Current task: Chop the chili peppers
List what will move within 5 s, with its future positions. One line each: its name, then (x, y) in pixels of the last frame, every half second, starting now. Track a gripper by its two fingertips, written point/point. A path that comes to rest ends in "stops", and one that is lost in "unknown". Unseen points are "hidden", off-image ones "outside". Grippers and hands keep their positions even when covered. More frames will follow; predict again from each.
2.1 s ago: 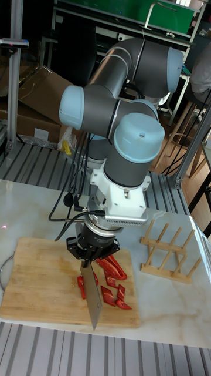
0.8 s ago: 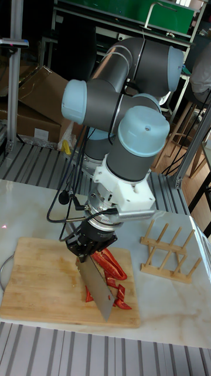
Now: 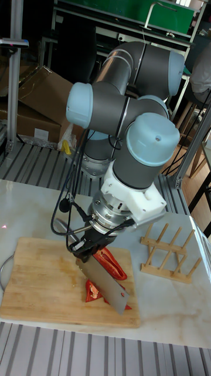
steel cleaver: (97, 275) (100, 280) (103, 280) (112, 273) (120, 275) (127, 284) (127, 287) (124, 287) (116, 284) (108, 280) (102, 277)
red chili chunk with seeds: (95, 289) (95, 289) (95, 289) (95, 289) (95, 289) (95, 289) (94, 289) (92, 288) (86, 287) (81, 286) (81, 286)
triangular red chili slice: (89, 295) (89, 295) (89, 295) (89, 295) (89, 295) (89, 295) (88, 295) (87, 294) (81, 293) (76, 292) (77, 292)
black two-finger gripper: (84, 262)/(86, 260) (86, 271)/(88, 268) (88, 273)/(90, 271) (96, 268)/(98, 265) (104, 271)/(106, 268) (111, 280)/(113, 277) (112, 285)/(114, 282) (109, 285)/(111, 282) (102, 282)/(103, 279) (94, 278)/(95, 275) (88, 273)/(90, 270)

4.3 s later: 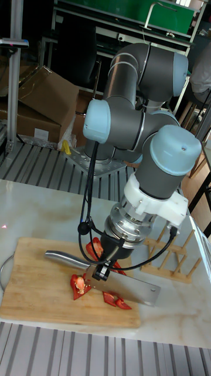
steel cleaver: (110, 282) (105, 278) (99, 275) (93, 272) (94, 274) (94, 277) (94, 279) (93, 278) (92, 276) (92, 276) (93, 279)
black two-finger gripper: (96, 279)/(98, 276) (90, 275)/(92, 272) (84, 271)/(86, 268) (78, 267)/(80, 264) (79, 269)/(81, 266) (79, 270)/(81, 267) (79, 272)/(81, 269) (79, 271)/(81, 268) (78, 270)/(80, 267) (77, 269)/(79, 267) (78, 272)/(81, 270)

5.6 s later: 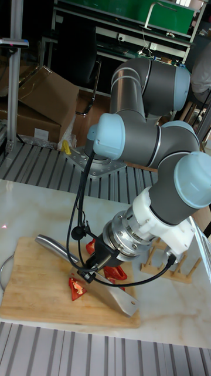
steel cleaver: (95, 282) (94, 282) (93, 281) (92, 280) (90, 281) (89, 283) (87, 284) (86, 285) (85, 285) (85, 286) (84, 286)
red chili chunk with seeds: (78, 287) (78, 286) (78, 285) (78, 284) (76, 285) (75, 286) (74, 287) (73, 287) stops
triangular red chili slice: (75, 293) (74, 293) (74, 292) (74, 291) (72, 292) (71, 293) (71, 293) stops
black two-finger gripper: (80, 276)/(82, 274) (79, 275)/(82, 273) (79, 275)/(81, 272) (78, 274)/(80, 271) (76, 275)/(78, 272) (75, 276)/(77, 274) (73, 278)/(75, 275) (72, 279)/(74, 276) (71, 280)/(74, 277) (71, 280)/(73, 278) (70, 281)/(72, 278)

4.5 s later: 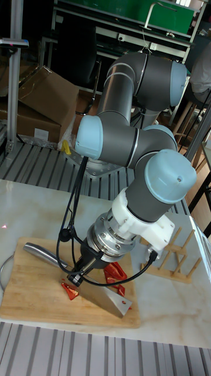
steel cleaver: (85, 286) (84, 286) (83, 285) (84, 286) (89, 288) (94, 290) (95, 290) (91, 286) (86, 283) (90, 279) (99, 283)
red chili chunk with seeds: (73, 287) (72, 287) (71, 287) (73, 288) (77, 289) (82, 291) (85, 291) (87, 291) (89, 290) (91, 290) (91, 289)
triangular red chili slice: (70, 292) (69, 292) (69, 292) (70, 293) (75, 295) (80, 296) (82, 298) (80, 299) (78, 300) stops
black two-finger gripper: (71, 280)/(73, 278) (70, 281)/(72, 278) (69, 281)/(71, 278) (70, 282)/(72, 279) (75, 284)/(77, 281) (80, 286)/(82, 283) (81, 286)/(83, 283) (77, 282)/(79, 279) (72, 278)/(74, 275) (75, 272)/(77, 269) (83, 276)/(85, 273)

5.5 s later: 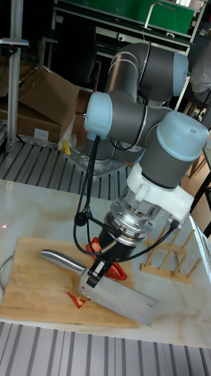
steel cleaver: (108, 293) (105, 300) (105, 300) (107, 296) (108, 291) (108, 290) (107, 290) (105, 291) (103, 297) (103, 298) (104, 299)
triangular red chili slice: (77, 301) (77, 301) (77, 300) (78, 299) (78, 298) (78, 297) (78, 297) (78, 297) (78, 297) (79, 296) (80, 296)
black two-finger gripper: (91, 287)/(93, 284) (89, 294)/(91, 291) (89, 294)/(91, 291) (90, 290)/(92, 287) (91, 286)/(93, 283) (91, 284)/(93, 281) (90, 284)/(92, 281) (88, 285)/(90, 282) (86, 290)/(88, 287) (86, 292)/(88, 289) (87, 293)/(89, 290)

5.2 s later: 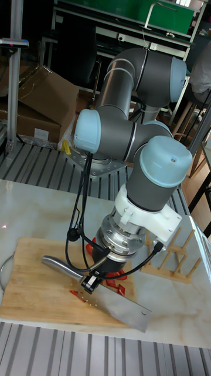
steel cleaver: (105, 299) (110, 301) (116, 302) (118, 302) (116, 299) (114, 296) (121, 298) (124, 297) (124, 291) (124, 286) (123, 284)
red chili chunk with seeds: (92, 288) (92, 288) (92, 288) (92, 288) (93, 287) (94, 286) stops
triangular red chili slice: (80, 296) (82, 296) (84, 296) (85, 295) (86, 294) (86, 293) (92, 294) (94, 295) stops
black two-finger gripper: (88, 293)/(90, 290) (93, 294)/(95, 291) (99, 295)/(101, 292) (101, 294)/(103, 292) (99, 291)/(101, 288) (97, 288)/(99, 285) (103, 290)/(106, 288) (106, 289)/(108, 286) (106, 283)/(108, 281) (106, 278)/(108, 275) (105, 276)/(108, 273)

